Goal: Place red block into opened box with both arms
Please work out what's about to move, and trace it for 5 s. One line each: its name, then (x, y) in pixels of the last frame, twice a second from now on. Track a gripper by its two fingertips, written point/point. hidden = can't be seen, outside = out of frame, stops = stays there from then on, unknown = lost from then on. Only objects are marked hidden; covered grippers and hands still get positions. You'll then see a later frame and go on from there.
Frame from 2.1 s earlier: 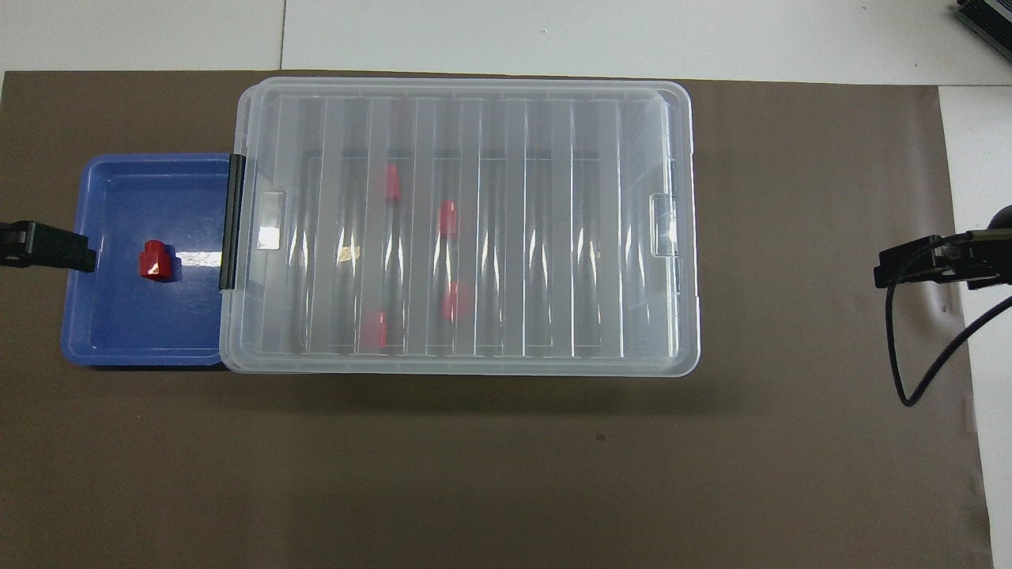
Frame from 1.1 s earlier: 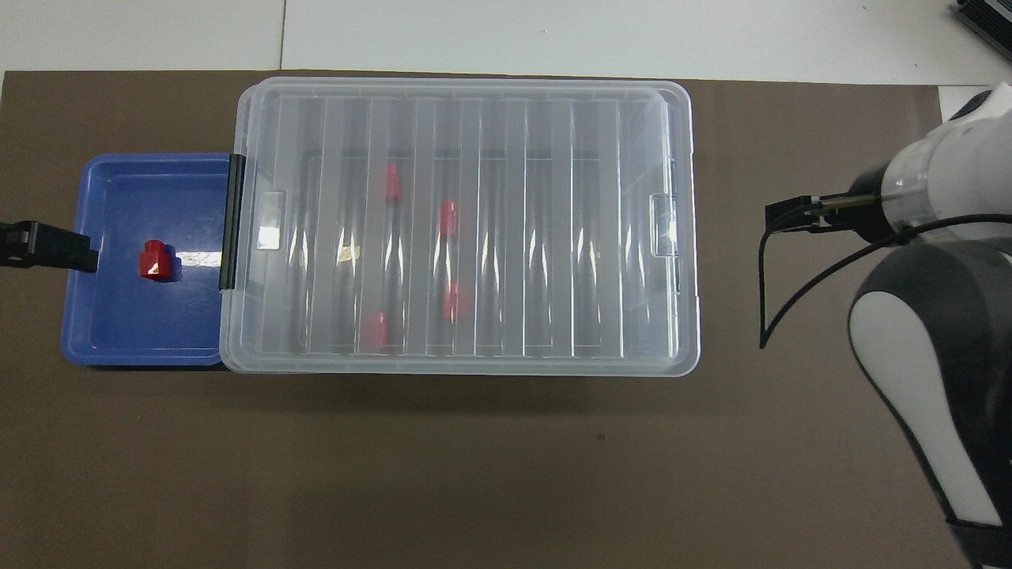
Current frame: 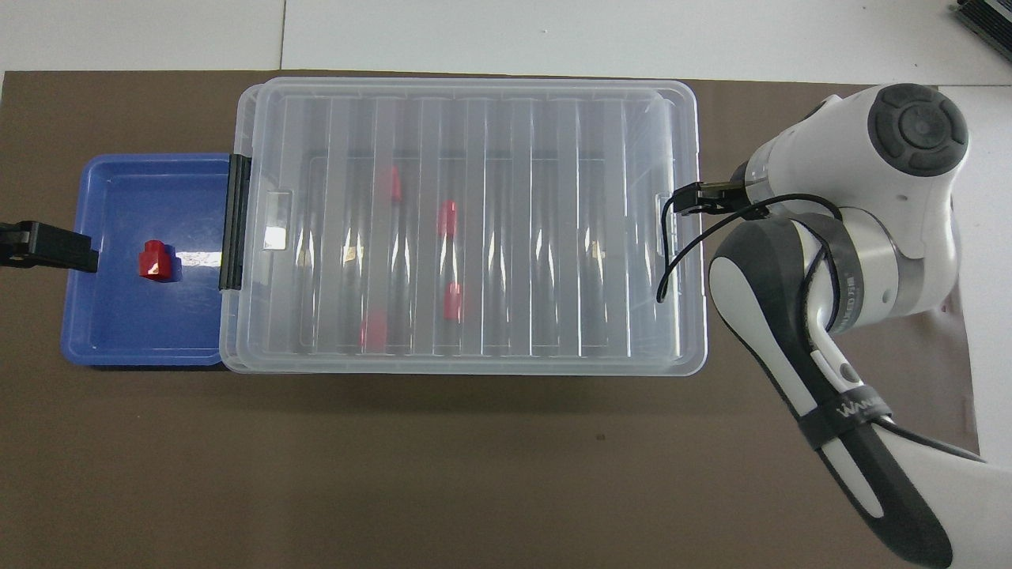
clear plastic lid: (473, 226) (523, 224) (564, 224) (598, 225) (621, 226) (631, 228) stops
red block: (155, 261) (155, 261) (155, 261) (155, 261) (155, 261) (155, 261) (155, 260) (143, 243) (149, 213) (240, 205) (319, 221)
robot's left gripper: (86, 260)/outside (86, 260)/outside (93, 252)/(3, 252) (132, 270)/(60, 273) (160, 262)/(98, 266) (175, 267)/(117, 271) (170, 266)/(133, 269) (146, 250)/(124, 252) (163, 209)/(139, 217) (251, 199)/(226, 210) (329, 219)/(308, 228)
robot's right gripper: (753, 207)/(688, 207) (799, 201)/(732, 201) (839, 201)/(772, 198) (873, 205)/(805, 202) (895, 207)/(825, 205) (907, 208)/(836, 208) (909, 213)/(834, 204) (1003, 291)/(912, 275) (995, 289)/(905, 278) stops

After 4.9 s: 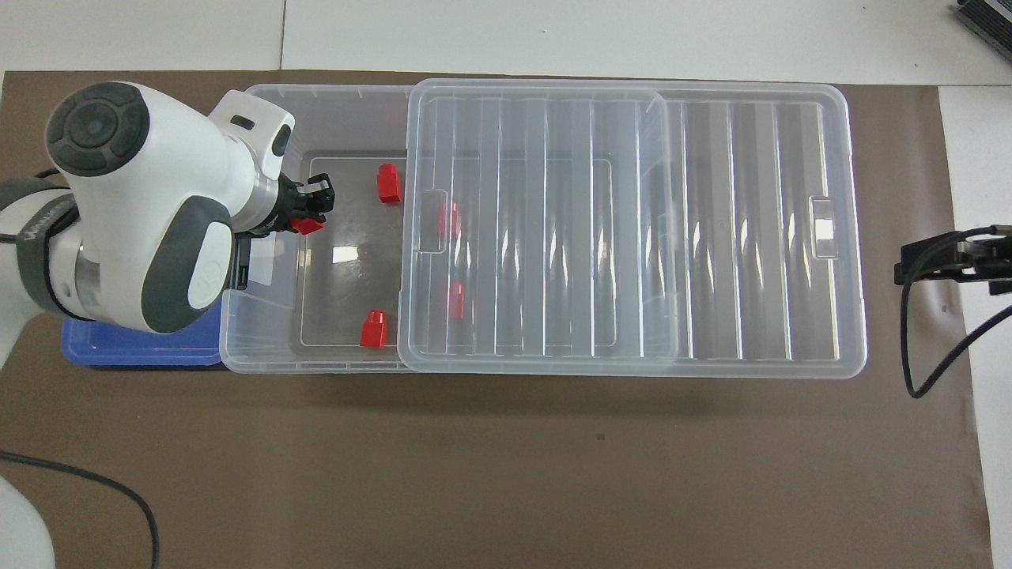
red block: (305, 215) (353, 237) stops
robot's left gripper: (318, 213)/(296, 222) (360, 234)/(340, 241) (360, 241)/(341, 247) (364, 239)/(333, 250) (368, 237)/(317, 258) (327, 236)/(264, 259) (257, 222)/(178, 245) (146, 237)/(52, 254) (103, 255)/(7, 262) (101, 257)/(10, 264) (110, 256)/(21, 264)
robot's right gripper: (991, 284)/(902, 274) (998, 285)/(909, 274) (1003, 286)/(913, 274) (1002, 285)/(913, 275) (998, 281)/(910, 276) (995, 281)/(907, 276) (995, 281)/(907, 276) (982, 271)/(916, 269) (966, 243)/(965, 243) (913, 204)/(912, 204) (856, 177)/(855, 177)

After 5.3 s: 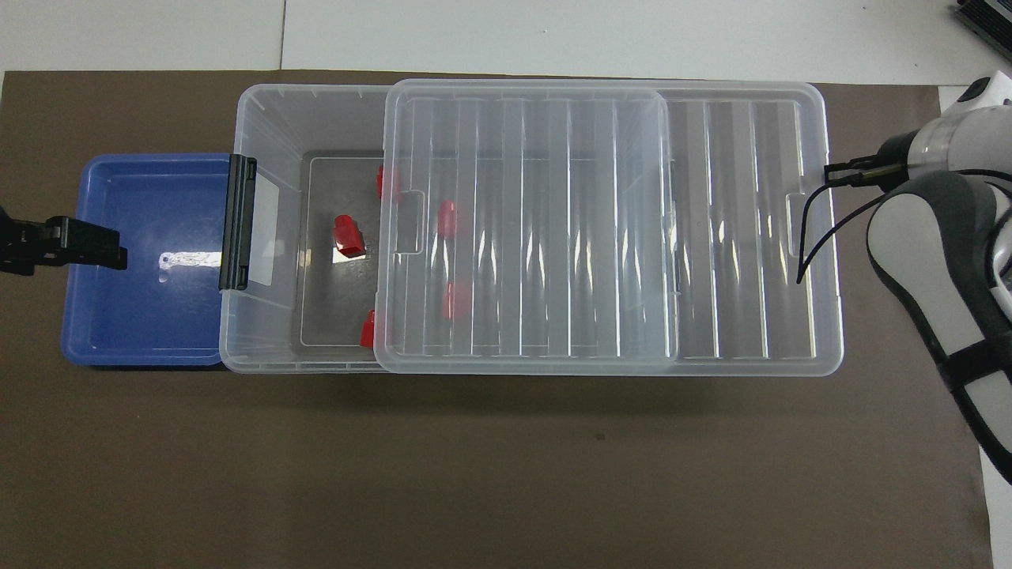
clear plastic lid: (607, 228) (546, 228) (497, 226) (473, 226) (464, 226) stops
robot's right gripper: (827, 176)/(827, 176) (768, 177)/(767, 177) (720, 182)/(720, 182) (700, 185)/(699, 185) (693, 188)/(692, 188) (692, 189)/(691, 189) (723, 185)/(695, 184) (867, 185)/(796, 190) (976, 255)/(890, 251) (976, 278)/(890, 271) (988, 281)/(899, 275)

